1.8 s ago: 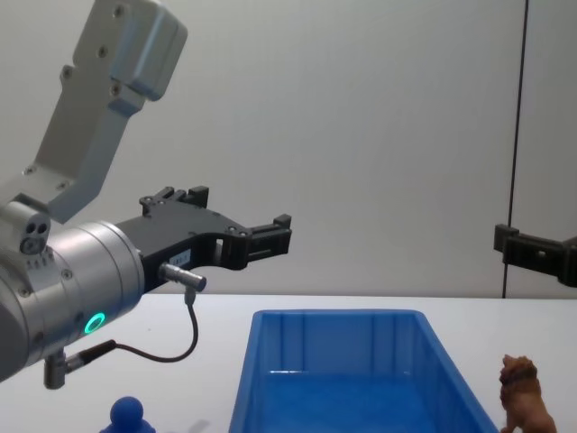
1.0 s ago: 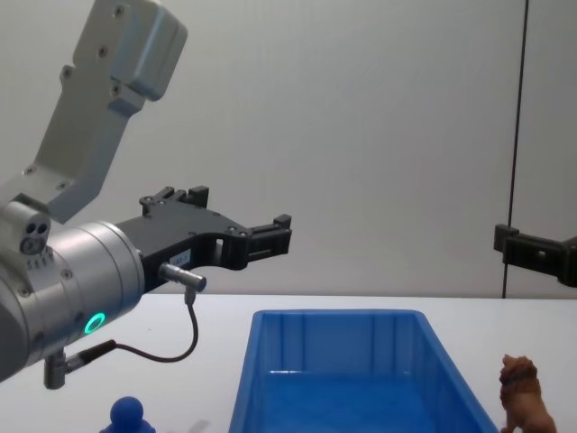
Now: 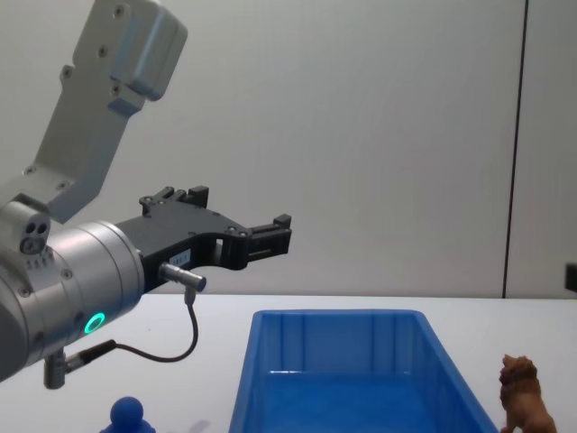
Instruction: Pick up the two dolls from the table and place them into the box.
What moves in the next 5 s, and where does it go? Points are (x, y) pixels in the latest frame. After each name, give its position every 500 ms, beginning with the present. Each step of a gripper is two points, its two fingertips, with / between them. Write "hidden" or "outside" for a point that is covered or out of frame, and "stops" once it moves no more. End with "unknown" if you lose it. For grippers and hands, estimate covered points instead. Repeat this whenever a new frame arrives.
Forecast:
pink toy pig: hidden hidden hidden hidden hidden hidden (575, 363) (572, 279) (482, 240) (397, 353) (370, 393)
right gripper: (572, 277)/(575, 257) outside outside outside outside outside outside (556, 290)/(575, 278) (462, 248)/(488, 238) (375, 271)/(418, 257) (360, 283)/(425, 263)

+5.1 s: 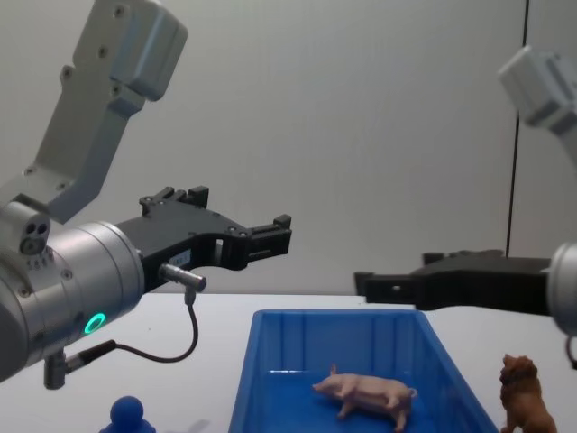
brown toy lion: (526, 403) (526, 403) (526, 403) (525, 403) (524, 403) (522, 404) (521, 351) (469, 265) (383, 364) (370, 383) (364, 391)
right gripper: (361, 284)/(430, 262) (430, 304)/(506, 286) (481, 324)/(559, 311) (487, 345)/(560, 338) (482, 367)/(542, 360) (488, 376)/(521, 372) (485, 317)/(518, 312) (433, 232)/(469, 226) (352, 238)/(395, 226) (359, 248)/(420, 227) (390, 255)/(457, 229)

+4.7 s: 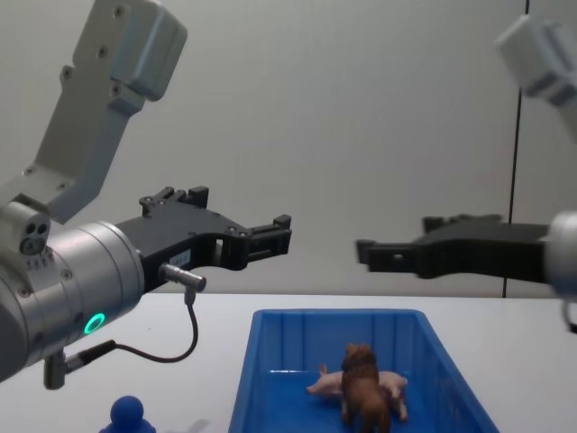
blue round-headed doll: (127, 428) (127, 428) (127, 428) (127, 428) (127, 428) (127, 428) (127, 428) (127, 428) (133, 431) (155, 402) (197, 341)
left gripper: (201, 196)/(284, 224) (186, 202)/(269, 232) (171, 208)/(253, 240) (144, 232)/(225, 267) (110, 285)/(190, 321) (95, 335)/(173, 374) (86, 375)/(162, 414) (93, 394)/(166, 429) (113, 411)/(164, 431) (141, 386)/(180, 402) (184, 322)/(225, 342)
right gripper: (362, 252)/(430, 227) (409, 257)/(475, 230) (455, 263)/(520, 234) (484, 266)/(548, 235) stops

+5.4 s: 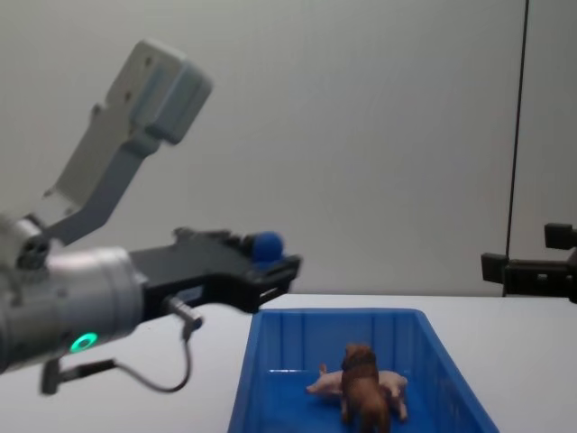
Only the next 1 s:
blue round-headed doll: (265, 263) (333, 397) (298, 422)
left gripper: (252, 244)/(294, 265) (301, 201)/(368, 240) (301, 184)/(376, 227)

